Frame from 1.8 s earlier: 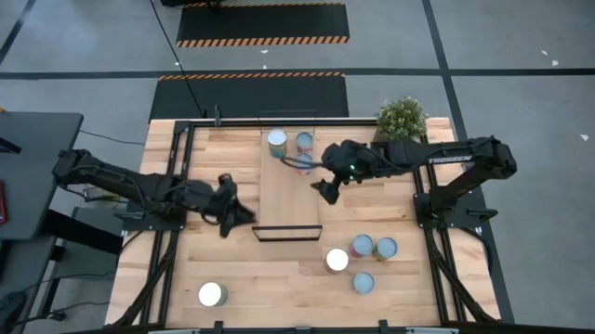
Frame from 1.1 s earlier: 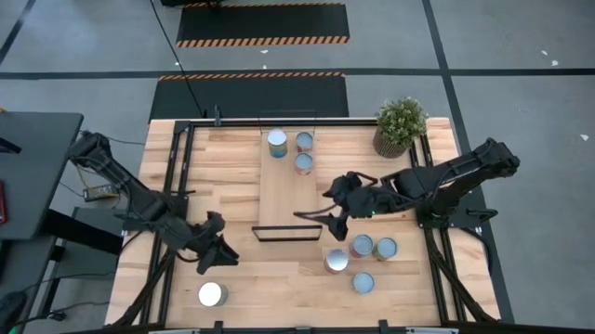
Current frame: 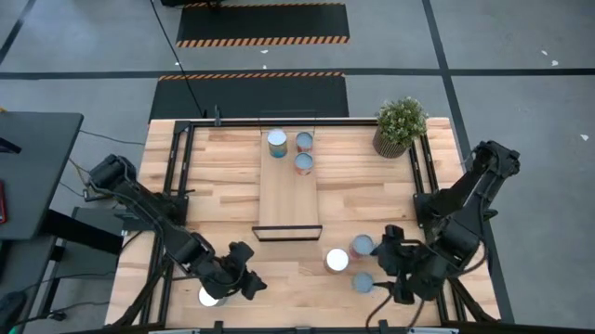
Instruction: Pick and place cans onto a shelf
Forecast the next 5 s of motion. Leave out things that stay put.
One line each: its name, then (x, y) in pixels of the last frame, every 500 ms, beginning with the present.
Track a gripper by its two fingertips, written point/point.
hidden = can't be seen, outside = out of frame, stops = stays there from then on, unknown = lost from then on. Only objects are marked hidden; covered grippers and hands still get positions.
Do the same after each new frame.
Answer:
green can: (385, 249) (385, 249) (385, 249) (385, 249) hidden hidden hidden hidden hidden hidden (361, 203)
robot's right gripper: (375, 286)/(372, 257) (388, 295)/(384, 268) (389, 285)/(388, 260) (387, 257)/(392, 231) (382, 256)/(386, 231) (381, 255)/(385, 230) (385, 252)/(389, 227) (396, 251)/(399, 226) (403, 253)/(405, 228) (399, 240)/(400, 222) (367, 210)/(373, 193)

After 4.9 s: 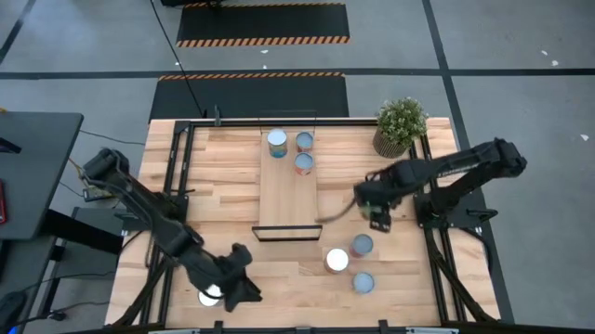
green can: (369, 209) (329, 182) (294, 162) (282, 165) (281, 169) (280, 170) hidden hidden hidden hidden hidden
robot's left gripper: (260, 294)/(261, 300) (262, 219)/(263, 229) (249, 177)/(253, 184) (240, 164)/(246, 170) (241, 167)/(246, 173) (242, 173)/(248, 178) (242, 177)/(247, 183) (232, 181)/(236, 187) (229, 191)/(232, 197) (226, 202)/(227, 208) (226, 201)/(228, 207)
robot's right gripper: (375, 218)/(379, 200) (335, 184)/(343, 169) (296, 168)/(303, 151) (283, 172)/(288, 156) (285, 179)/(288, 162) (281, 177)/(283, 159) (280, 179)/(277, 159) (276, 178)/(273, 157) (278, 172)/(276, 152) (277, 181)/(274, 161) (280, 171)/(279, 151)

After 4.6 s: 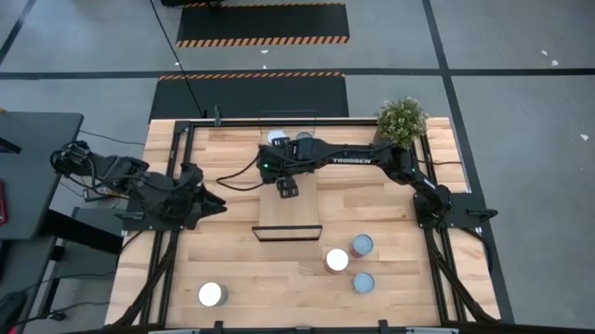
robot's right gripper: (279, 181)/(276, 161) (280, 168)/(279, 149) (279, 165)/(281, 144) (296, 183)/(299, 162) (319, 215)/(321, 191) (350, 234)/(357, 213) (349, 264)/(354, 240) (351, 275)/(355, 248) (340, 275)/(343, 248) (333, 271)/(337, 248) (343, 262)/(345, 240)

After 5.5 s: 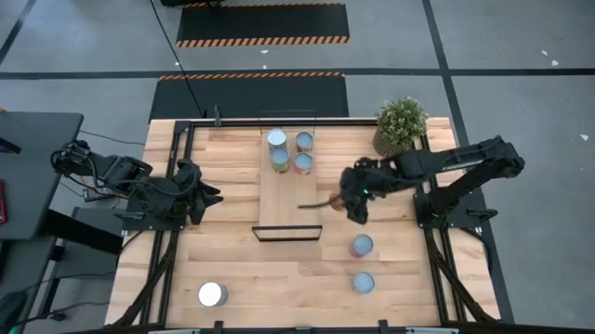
orange can: (339, 200) (312, 188) (288, 185) (276, 185) (275, 186) (276, 185) (278, 181) stops
robot's left gripper: (221, 192)/(224, 199) (223, 190)/(227, 196) (225, 191)/(229, 197) (225, 193)/(229, 199) (225, 193)/(229, 199) (225, 193)/(229, 199) (225, 195)/(229, 201) (219, 220)/(221, 225) (207, 267)/(209, 274) (196, 303)/(196, 310) (176, 310)/(181, 331)
robot's right gripper: (342, 206)/(347, 185) (314, 196)/(316, 176) (289, 192)/(290, 173) (276, 194)/(277, 174) (276, 195)/(276, 174) (277, 189)/(277, 167) (270, 185)/(271, 162) (263, 188)/(265, 163) (274, 201)/(276, 175) (275, 209)/(278, 182) (276, 211)/(279, 184)

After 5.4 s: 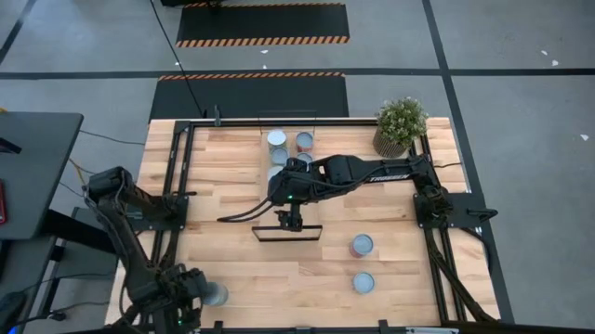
silver can: (213, 294) (219, 292) (232, 286) (250, 280) (262, 273) (267, 269) (271, 266) (278, 265) (286, 268) (297, 276) (297, 276)
robot's left gripper: (191, 291)/(197, 313) (208, 288)/(215, 309) (220, 284)/(225, 299) (239, 278)/(242, 291) (253, 268)/(256, 280) (261, 260)/(265, 273) (261, 261)/(265, 273) (253, 252)/(257, 263) (269, 252)/(273, 262) (281, 257)/(284, 267) (274, 260)/(277, 270)
robot's right gripper: (276, 213)/(279, 187) (276, 214)/(279, 188) (276, 214)/(279, 188) (288, 222)/(290, 195) (307, 244)/(307, 215) (308, 253)/(308, 225) (306, 271)/(305, 244) (298, 283)/(294, 257) (304, 279)/(300, 255) (321, 290)/(316, 266) (334, 288)/(327, 262)

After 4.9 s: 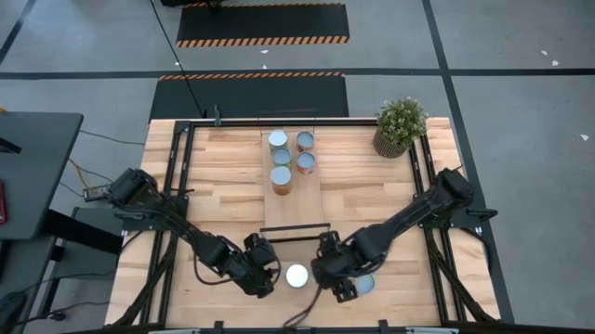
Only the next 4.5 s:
robot's left gripper: (277, 260)/(280, 270) (275, 265)/(278, 276) (283, 262)/(286, 272) (282, 256)/(287, 266) (269, 264)/(272, 273) (275, 269)/(277, 276) (265, 283)/(266, 291) (276, 281)/(278, 288) stops
robot's right gripper: (330, 286)/(324, 261) (341, 299)/(335, 272) (316, 290)/(315, 265) (313, 282)/(313, 258) (310, 291)/(310, 266) (296, 296)/(297, 271) (302, 297)/(302, 272) (298, 287)/(298, 263) (305, 303)/(304, 279) (300, 298)/(301, 272)

